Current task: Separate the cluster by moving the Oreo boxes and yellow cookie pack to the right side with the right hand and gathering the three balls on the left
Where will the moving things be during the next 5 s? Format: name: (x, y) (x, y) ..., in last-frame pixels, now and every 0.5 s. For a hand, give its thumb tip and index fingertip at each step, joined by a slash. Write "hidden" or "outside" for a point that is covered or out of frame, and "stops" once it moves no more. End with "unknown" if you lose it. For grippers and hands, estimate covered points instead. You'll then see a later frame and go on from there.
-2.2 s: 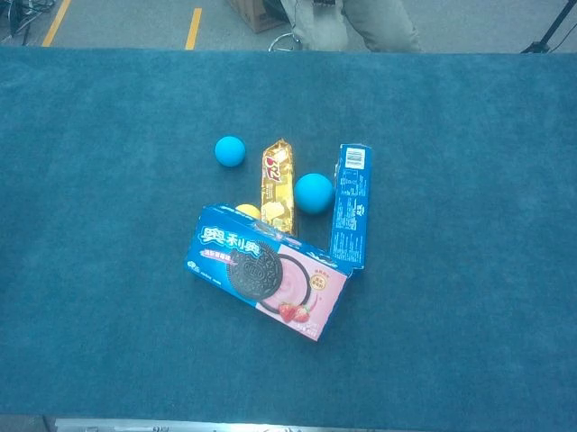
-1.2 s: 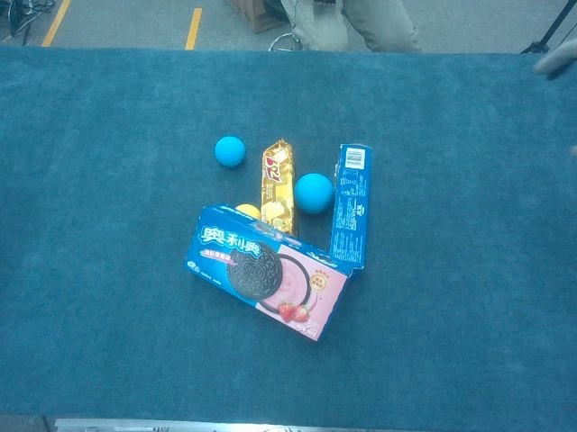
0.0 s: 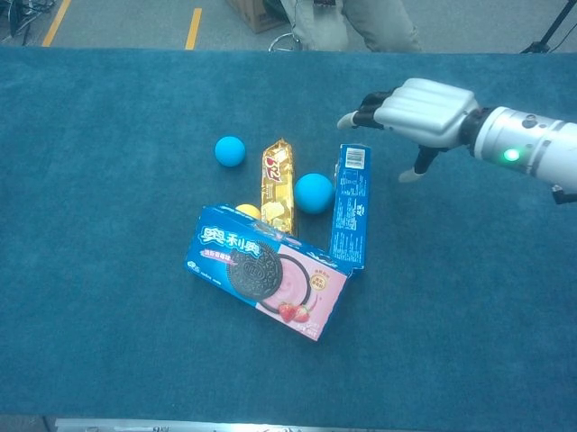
slim blue Oreo box: (350, 208) (350, 208) (356, 212) (374, 212) (399, 187) (409, 175) stops
right robot hand: (400, 178)/(339, 125) (380, 187)/(322, 139) (388, 192)/(342, 156) (407, 189)/(378, 161) (440, 166)/(417, 137) (454, 145)/(410, 85) (400, 158)/(333, 86) (374, 198)/(291, 146) (363, 228)/(272, 194) (369, 252)/(275, 231) (366, 264)/(275, 252)

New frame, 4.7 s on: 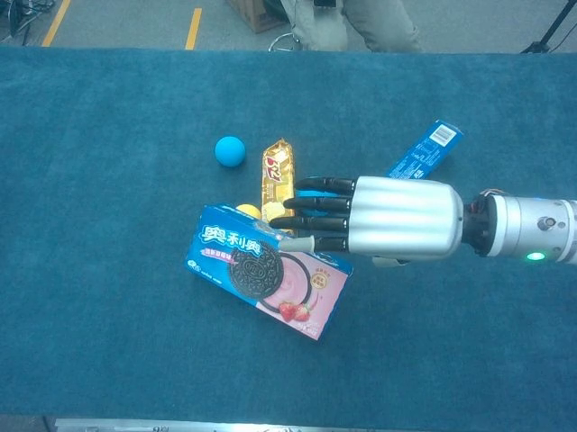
blue and pink Oreo box: (269, 269) (269, 269) (269, 269) (262, 268) (239, 258) (217, 235) (217, 213) (222, 184) (266, 127) (342, 87) (368, 79)
right robot hand: (373, 261)/(279, 245) (361, 265)/(272, 257) (351, 270)/(265, 269) (339, 274)/(261, 278) (316, 267)/(255, 270) (291, 237)/(233, 229) (277, 194)/(222, 178) (275, 148)/(224, 126) (327, 91)/(281, 58) (406, 55)/(365, 14) (428, 53)/(393, 15)

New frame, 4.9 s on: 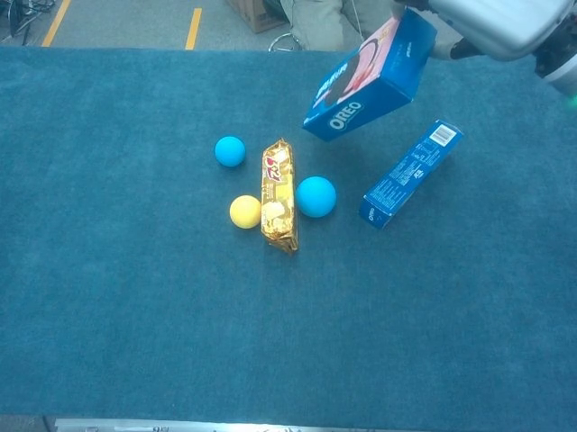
blue and pink Oreo box: (371, 77) (360, 84) (355, 91) (380, 121) (385, 134) stops
right robot hand: (432, 51)/(396, 13) (415, 60)/(380, 24) (410, 70)/(369, 25) (449, 74)/(388, 0) (461, 67)/(401, 0) (426, 132)/(359, 70) (394, 209)/(323, 167) (382, 205)/(320, 165) (370, 206)/(314, 166) (358, 210)/(304, 171) (352, 214)/(300, 174)

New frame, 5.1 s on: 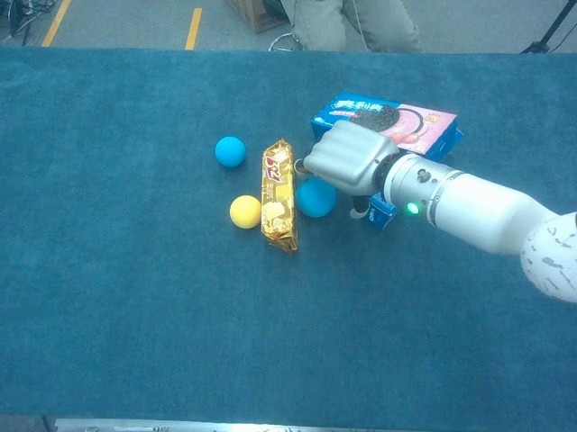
large blue ball: (316, 196) (316, 198) (319, 200) (316, 196) (298, 172) (263, 161) (243, 166) (201, 178) (129, 198) (49, 228) (5, 257)
right robot hand: (352, 215)/(300, 175) (342, 214)/(298, 180) (340, 212)/(300, 183) (335, 209)/(297, 181) (317, 187)/(279, 153) (283, 176)/(244, 140) (262, 178)/(224, 146) (259, 173)/(215, 135) (286, 139)/(237, 90) (363, 69)/(317, 26) (434, 27)/(386, 0)

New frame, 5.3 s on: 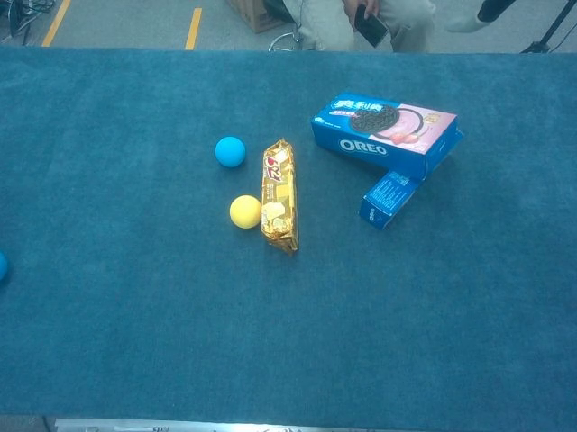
large blue ball: (0, 267) (0, 265) (0, 265) (0, 265) (0, 265) (0, 265) (0, 265) (0, 262) (18, 235) (71, 198) (93, 184)
right robot hand: (446, 26)/(397, 0) (453, 30)/(403, 0) (466, 36)/(416, 0) (478, 44)/(429, 0) (484, 48)/(435, 0) (493, 47)/(443, 0) (500, 45)/(450, 0) (506, 40)/(456, 0) (513, 37)/(464, 0) (544, 43)/(495, 0) outside
left robot hand: outside outside outside outside outside (0, 276)/(11, 224) (0, 284)/(10, 235) (0, 286)/(13, 244) (18, 259)/(38, 219) (72, 220)/(92, 183) (92, 205)/(113, 166)

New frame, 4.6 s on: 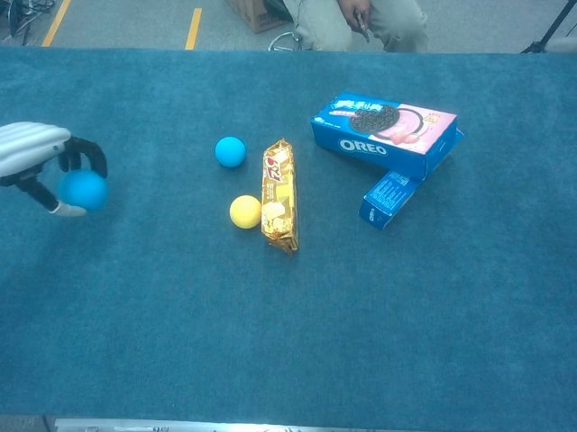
large blue ball: (83, 190) (95, 182) (106, 177) stops
yellow ball: (246, 212) (246, 212) (246, 212) (246, 212) (246, 212) (246, 212) (246, 212) (246, 213) (243, 214) (222, 204) (177, 189)
right robot hand: (552, 45)/(502, 0) outside outside outside (572, 56)/(527, 0) outside outside outside outside outside outside
left robot hand: (85, 212)/(104, 175) (93, 203)/(115, 164) (99, 197)/(124, 153) (103, 186)/(131, 136) (136, 208)/(169, 159) (176, 223)/(210, 178) (209, 225)/(242, 183) (227, 228)/(255, 189) (233, 230)/(255, 195) (215, 218)/(232, 187) (169, 203)/(186, 172)

